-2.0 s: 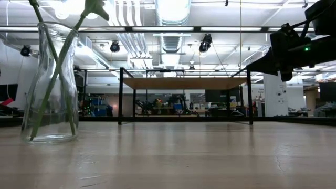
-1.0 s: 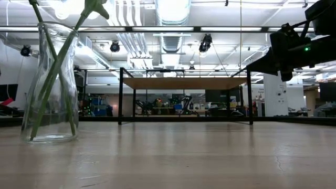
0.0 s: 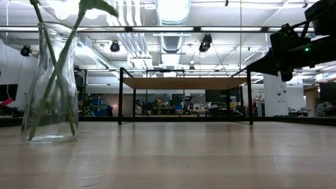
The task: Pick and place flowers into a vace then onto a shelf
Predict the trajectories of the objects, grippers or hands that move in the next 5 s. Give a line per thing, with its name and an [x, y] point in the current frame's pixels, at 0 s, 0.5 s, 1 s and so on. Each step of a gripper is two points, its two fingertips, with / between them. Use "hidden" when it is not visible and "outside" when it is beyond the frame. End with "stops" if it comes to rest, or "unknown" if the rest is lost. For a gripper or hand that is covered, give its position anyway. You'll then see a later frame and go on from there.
flower with curved green stem: [64, 51] [59, 51] [60, 50] [64, 42] [65, 25] [65, 11] hidden hidden [180, 6] [180, 11] [181, 13]
robot's right gripper: [247, 69]/[247, 69] [247, 69]/[247, 69] [247, 69]/[247, 69] [247, 71]/[247, 71] [247, 71]/[247, 71] [247, 71]/[247, 71] [248, 73]/[248, 73] [247, 71]/[247, 71] [241, 9]/[241, 15] outside outside

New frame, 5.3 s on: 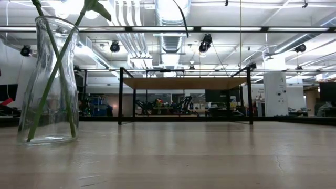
flower with curved green stem: [183, 15] [170, 17] [175, 12] [187, 20] [195, 14] hidden hidden hidden hidden hidden hidden

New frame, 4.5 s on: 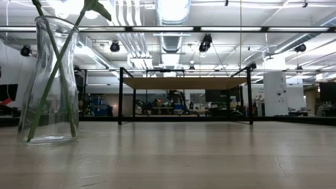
clear glass vase: [51, 81] [51, 81] [51, 81] [51, 81] [51, 81] [59, 81] [68, 81] [78, 81] [90, 82] [102, 82] [108, 82]
flower with broad-leaved stem: [62, 54] [62, 54] [62, 54] [62, 54] [62, 54] [69, 54] [78, 54] [88, 54] [98, 54] [109, 54] [114, 55]
flower with slender green stem: [57, 56] [57, 56] [57, 56] [57, 56] [57, 56] [65, 56] [74, 56] [85, 56] [96, 56] [106, 56] [114, 56]
flower with curved green stem: hidden hidden hidden hidden [66, 2] [68, 2] [70, 3] [77, 3] [88, 2] [99, 1] [109, 5]

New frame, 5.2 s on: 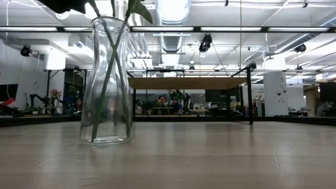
clear glass vase: [108, 82] [116, 82] [125, 82] [133, 83] [143, 85] [153, 86] [158, 87] [160, 87] stops
flower with broad-leaved stem: [114, 55] [122, 55] [130, 55] [138, 56] [146, 58] [155, 59] [159, 60] [162, 60] stops
flower with slender green stem: [116, 56] [122, 56] [128, 56] [135, 56] [142, 57] [148, 58] [152, 58] [156, 58] stops
flower with curved green stem: [113, 7] hidden hidden hidden hidden [135, 15] [136, 13] [144, 7] [151, 3] [154, 3] [157, 3]

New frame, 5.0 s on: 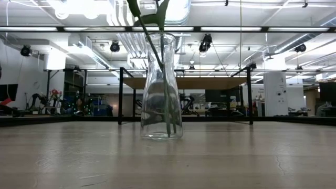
flower with curved green stem: [157, 3] [157, 3] [157, 3] [157, 3] [157, 3] [157, 3] [157, 7] [154, 11] [153, 11] [162, 19] [170, 37]

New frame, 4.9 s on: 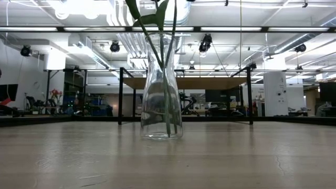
flower with curved green stem: [173, 33] [160, 50] [158, 54] stops
robot's left gripper: outside outside outside outside [93, 0]/outside [83, 7]/[82, 5] [77, 25]/[77, 25] [75, 8]/[75, 8] [74, 2]/[74, 2] [78, 7]/[78, 7] [81, 13]/[81, 13]

